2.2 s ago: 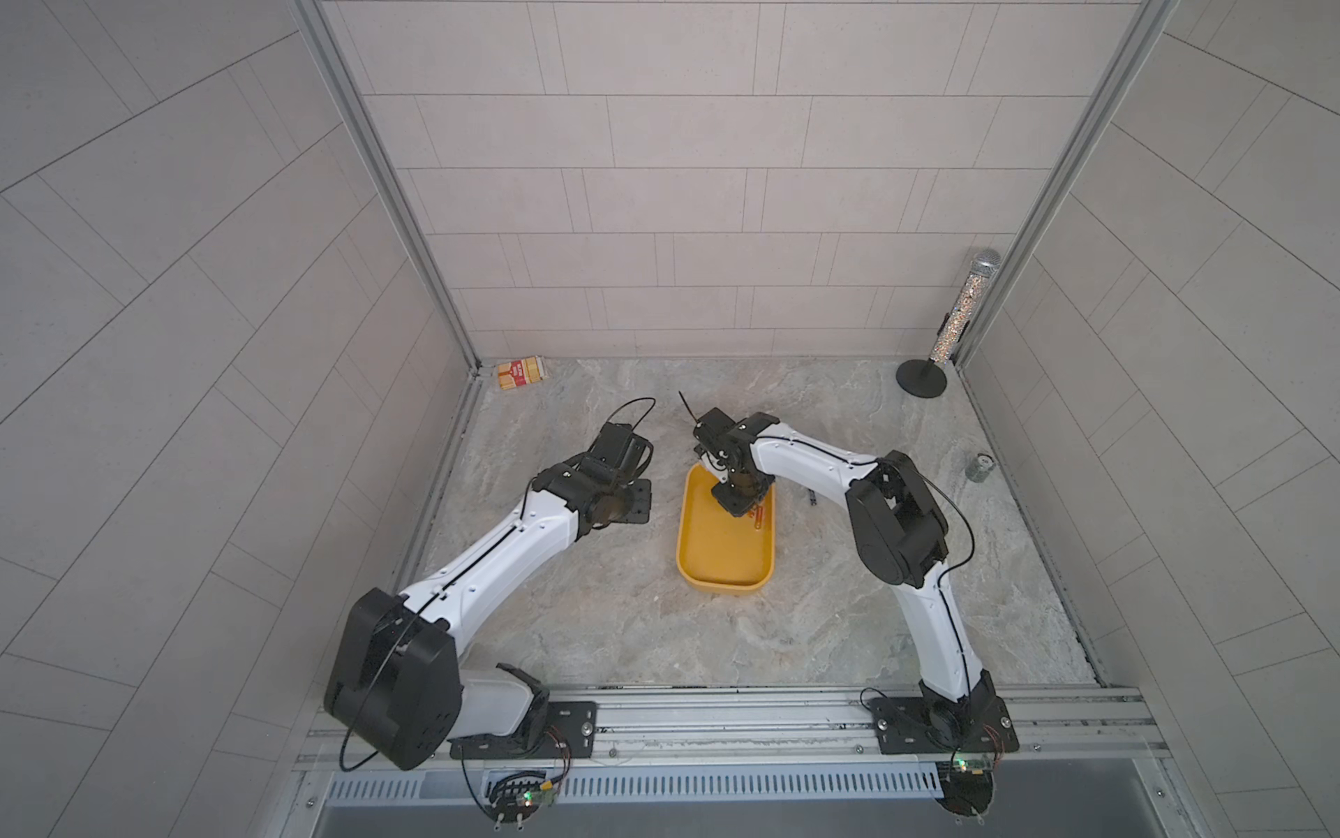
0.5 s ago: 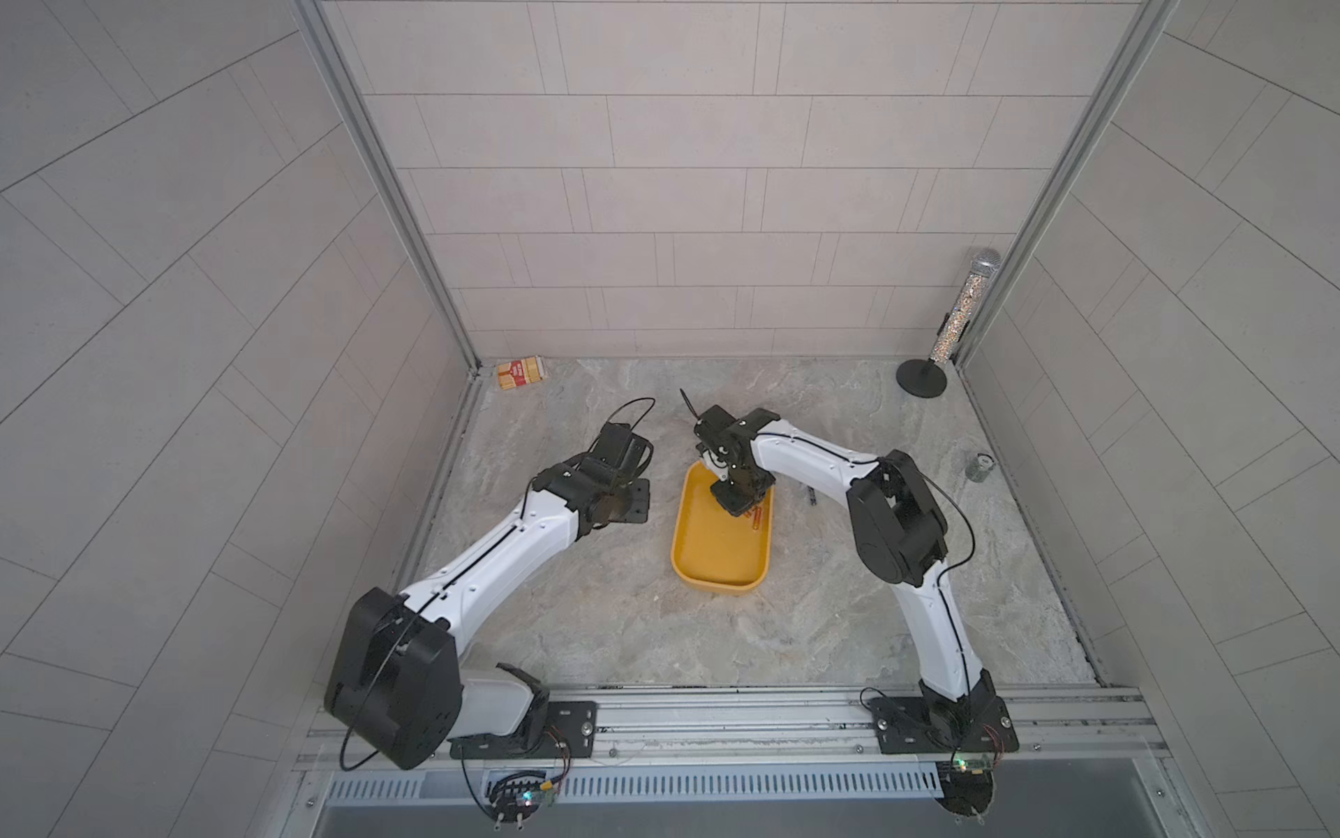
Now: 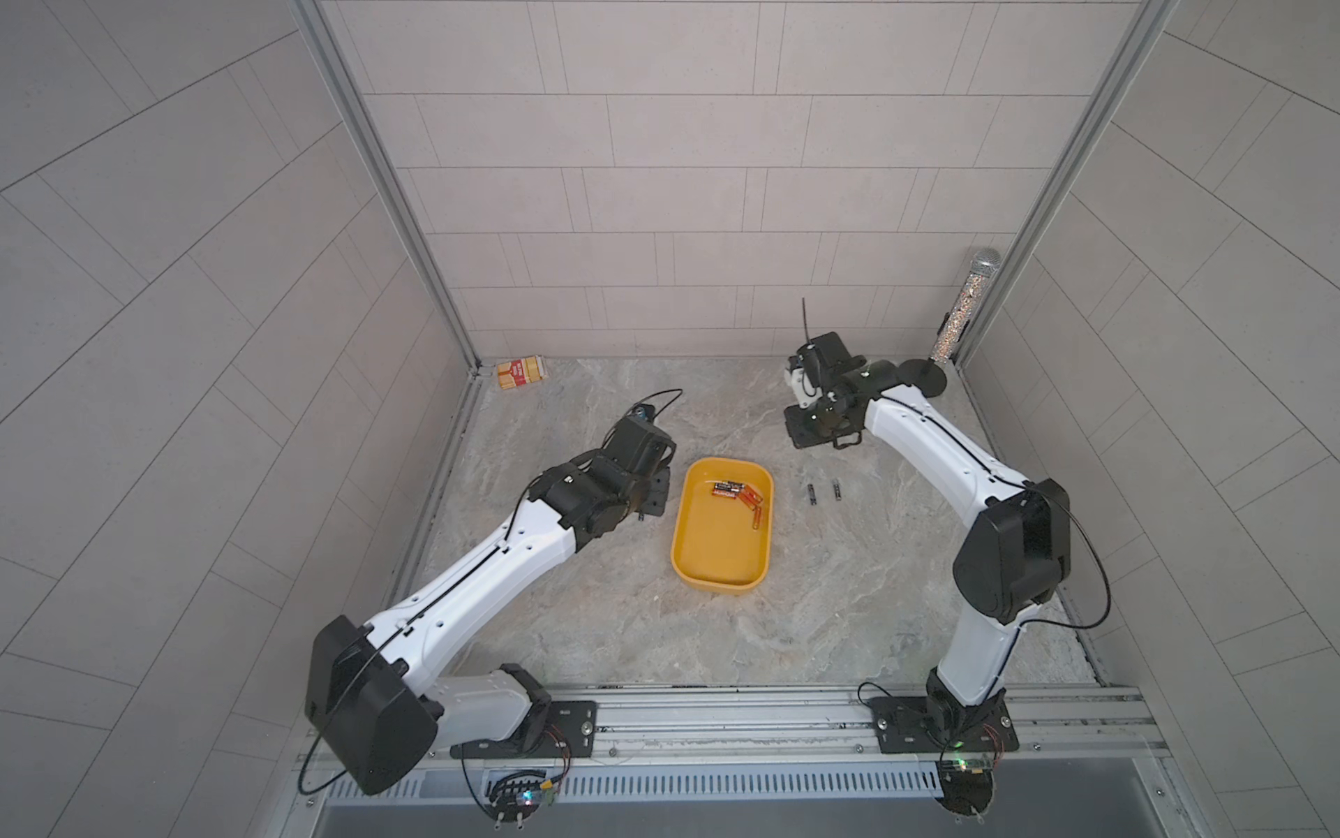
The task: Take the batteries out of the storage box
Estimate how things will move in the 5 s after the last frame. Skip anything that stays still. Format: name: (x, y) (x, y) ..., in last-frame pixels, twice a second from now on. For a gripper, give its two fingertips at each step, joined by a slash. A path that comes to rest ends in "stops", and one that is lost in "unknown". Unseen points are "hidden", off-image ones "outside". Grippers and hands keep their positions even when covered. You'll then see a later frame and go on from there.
left gripper: (643, 513)/(655, 515) (719, 523)/(732, 528) (714, 522)/(727, 526) (710, 517)/(722, 522) (731, 500)/(743, 504) (734, 495)/(747, 496) (727, 498)/(739, 491) (727, 497)/(739, 490) (730, 497)/(741, 491) stops
right gripper: (812, 442)/(821, 440) (860, 479)/(868, 479) (856, 486)/(865, 486) (854, 486)/(867, 484) (842, 495)/(855, 493) (847, 510)/(860, 508) (850, 518)/(863, 516) stops

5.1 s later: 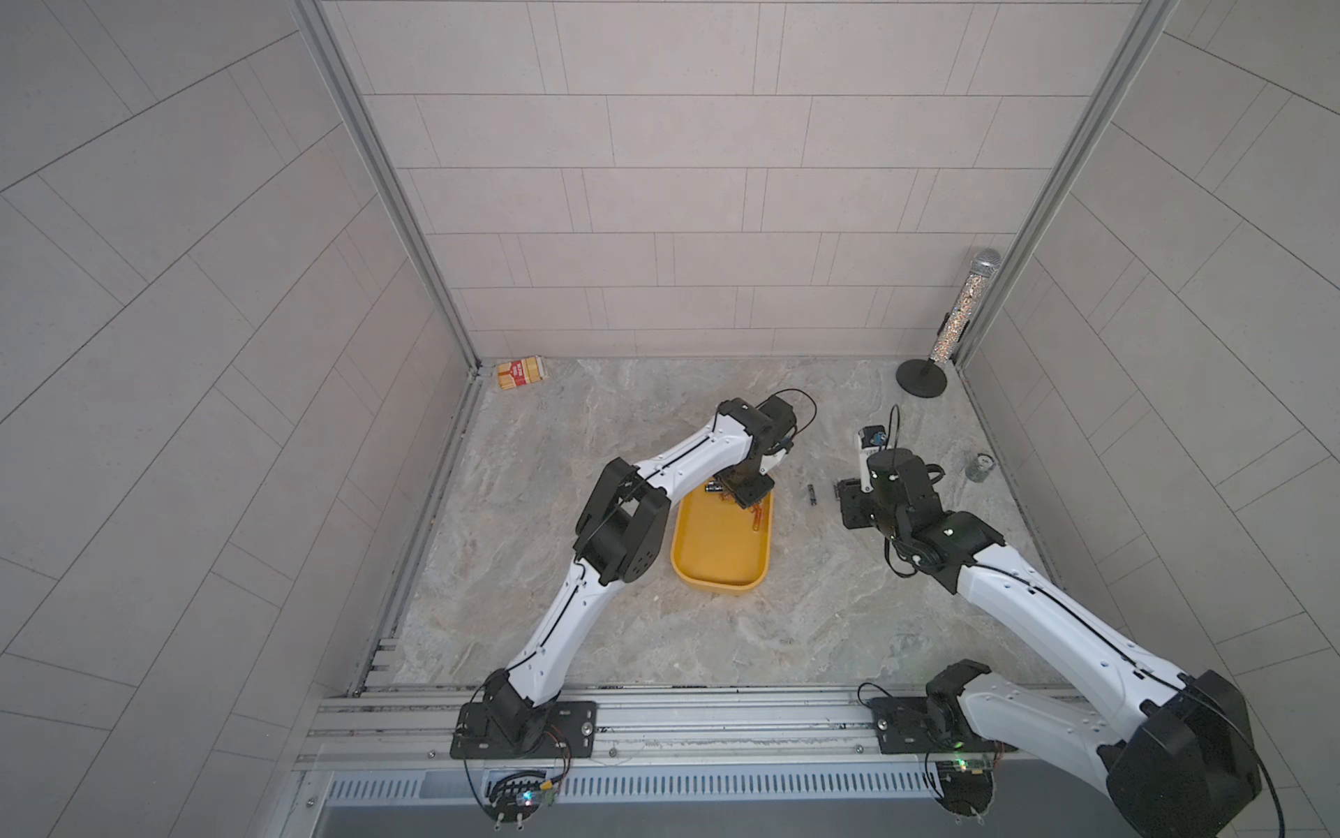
left gripper: (739, 499)/(750, 492) (739, 495)/(750, 489) (739, 496)/(749, 490) (738, 501)/(745, 497) (716, 485)/(722, 485) (642, 477)/(649, 478) (572, 496)/(581, 496) (572, 501)/(582, 501) (571, 494)/(583, 494) (626, 471)/(638, 473) (713, 483)/(725, 486)
right gripper: (848, 522)/(861, 520) (848, 522)/(861, 520) (848, 522)/(861, 520) (850, 522)/(863, 520) (845, 525)/(858, 522) (815, 533)/(827, 528) (779, 541)/(789, 534) (780, 539)/(791, 533) (791, 526)/(802, 521) (817, 502)/(830, 499) (821, 510)/(833, 508)

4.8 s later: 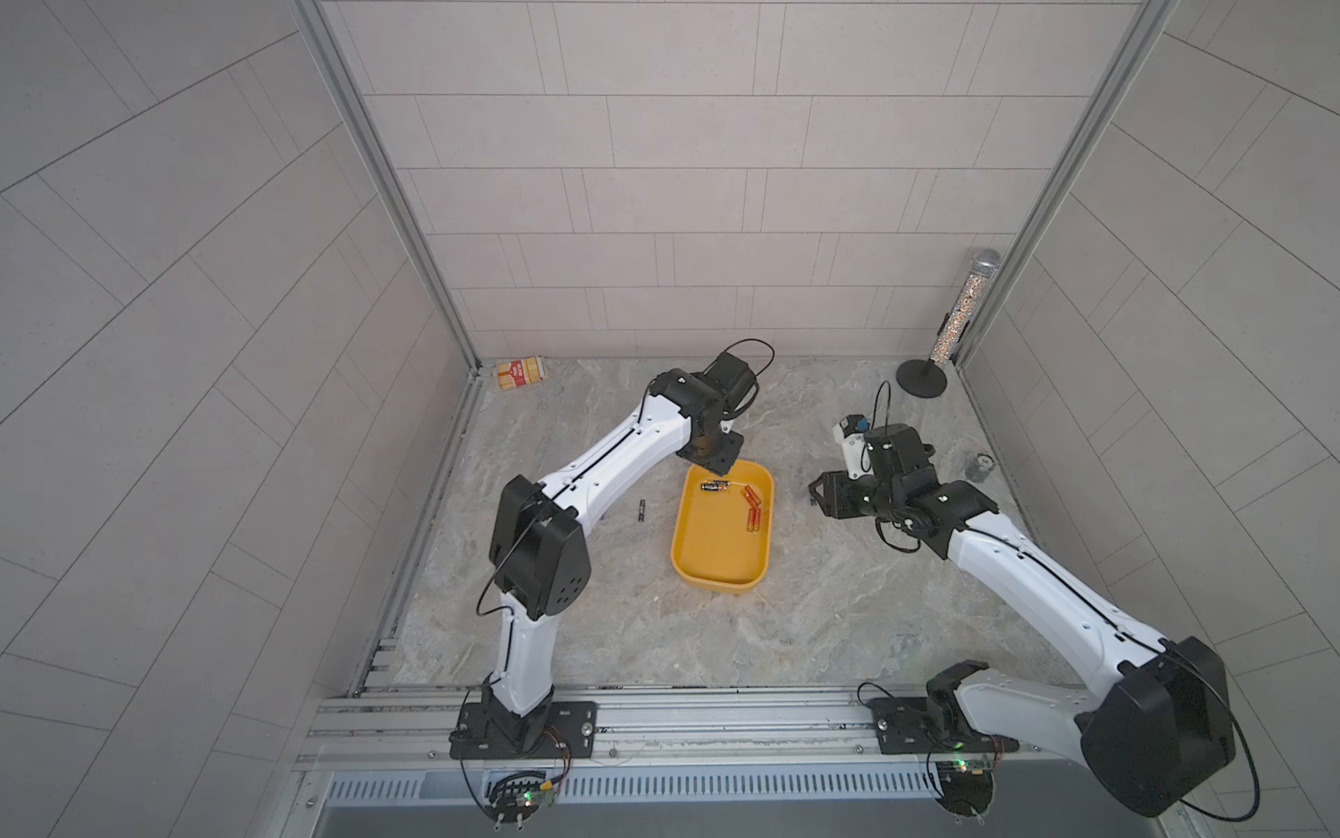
orange battery: (750, 517) (750, 517) (750, 517) (750, 517) (750, 517) (750, 521) (743, 521) (739, 520) hidden hidden (641, 551)
left gripper: (703, 467)/(716, 471) (727, 507)/(739, 509) (735, 511)/(748, 513) (737, 509)/(750, 513) (744, 511)/(756, 515) (745, 516)/(756, 520) (741, 517)/(749, 520) (717, 508)/(725, 510) (676, 502)/(684, 504) (655, 525)/(663, 526) (637, 545)/(645, 545)

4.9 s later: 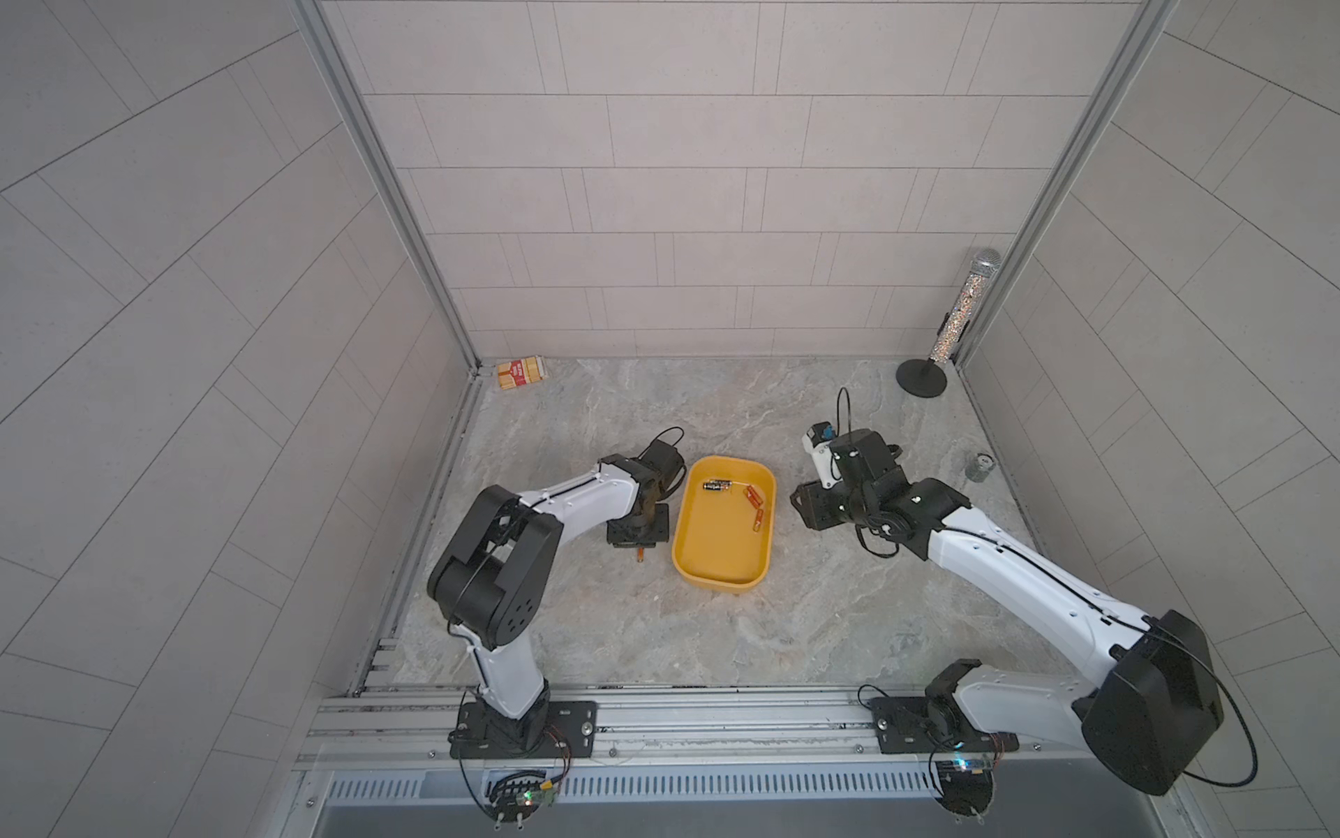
black battery: (716, 488) (716, 488) (716, 488) (716, 488) (716, 488) (716, 488) (716, 491) (716, 491) (652, 475) (598, 527) (591, 543)
left gripper: (636, 545)/(645, 545) (638, 549)/(647, 549) (636, 542)/(648, 542) (682, 497)/(695, 500) (713, 497)/(724, 495) (731, 497)/(742, 490) (719, 497)/(726, 489) (716, 493)/(721, 486) (649, 474)/(657, 474) (594, 523)/(602, 523) (588, 539)/(597, 539)

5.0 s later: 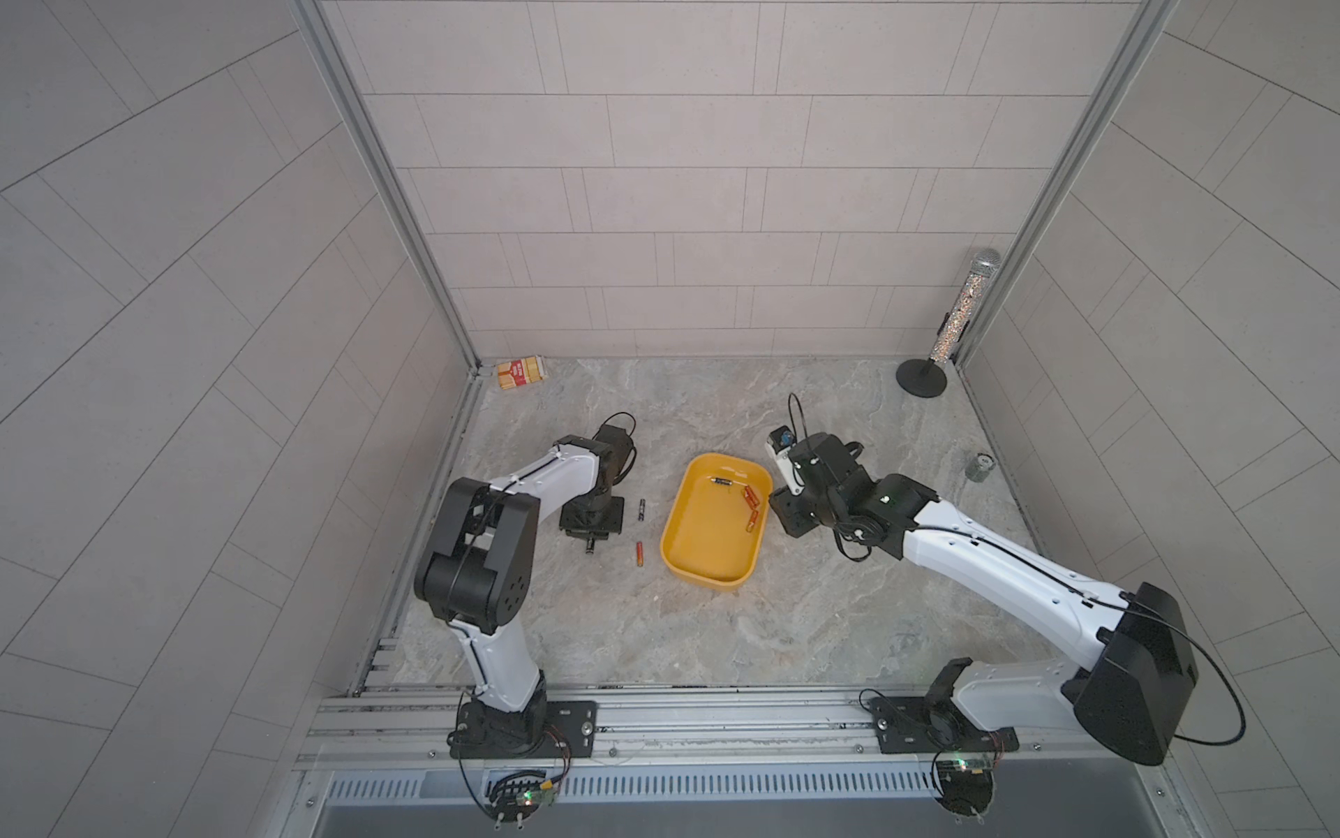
right gripper: (787, 526)/(798, 520) (785, 524)/(796, 517) (785, 523)/(795, 516) (774, 512)/(784, 506) (722, 490)/(733, 484) (731, 492)/(743, 485) (731, 501)/(743, 494) stops

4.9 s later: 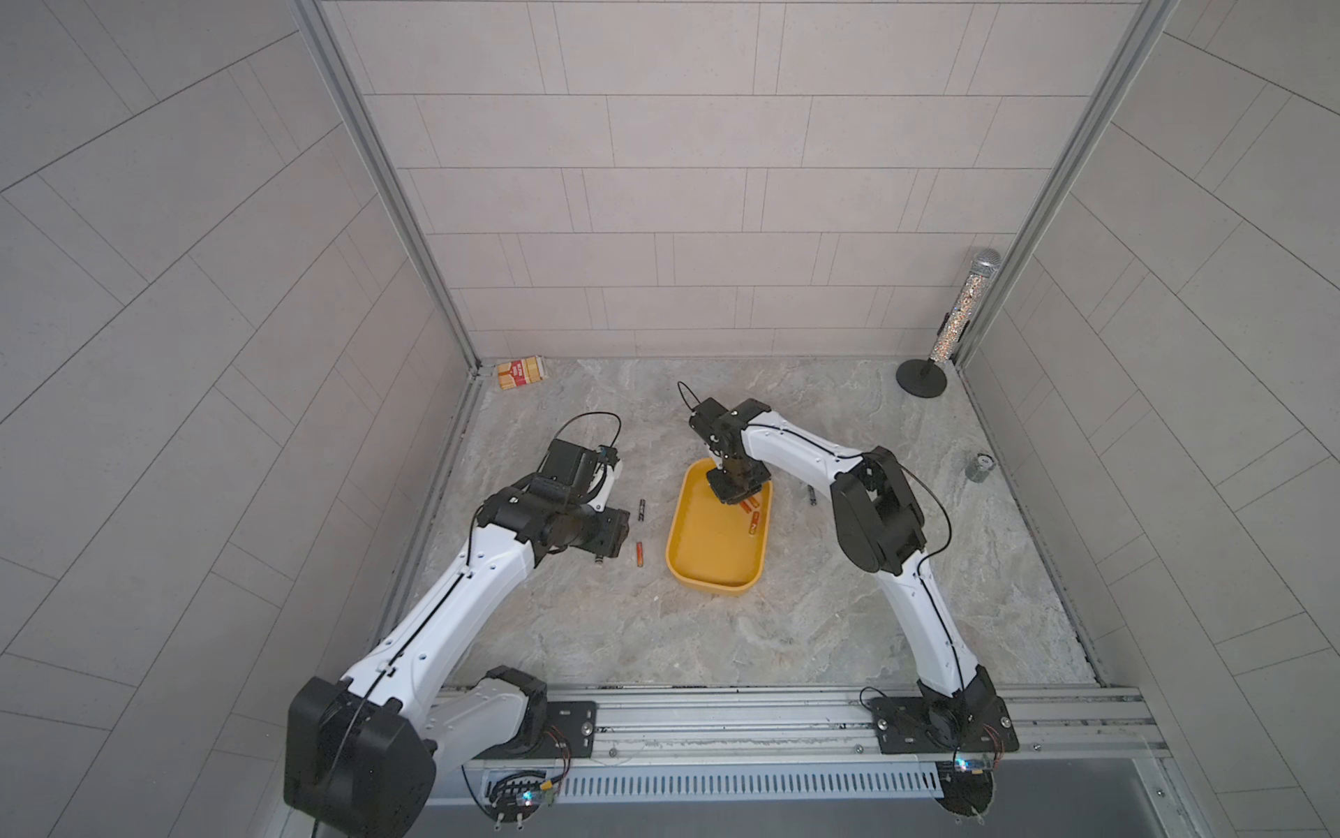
red battery: (745, 503) (740, 505) (789, 483) (834, 522) (834, 534) (827, 534) stops
left gripper: (599, 549)/(611, 551) (599, 549)/(611, 551) (605, 527)/(617, 529) (650, 527)/(662, 531) (669, 535)/(682, 540) (677, 545)/(688, 547) (684, 553)/(694, 553) (685, 551)/(695, 552) (675, 548)/(686, 550) (655, 550)/(667, 553) (636, 552)/(648, 556)
right gripper: (737, 501)/(745, 497) (733, 503)/(741, 498) (784, 479)/(792, 477) (830, 516)/(838, 514) (830, 529)/(838, 529) (823, 530)/(831, 529) (820, 532)/(829, 530) (818, 523)/(829, 521) (806, 511)/(818, 509) (778, 506)/(791, 502) (751, 502)/(764, 496)

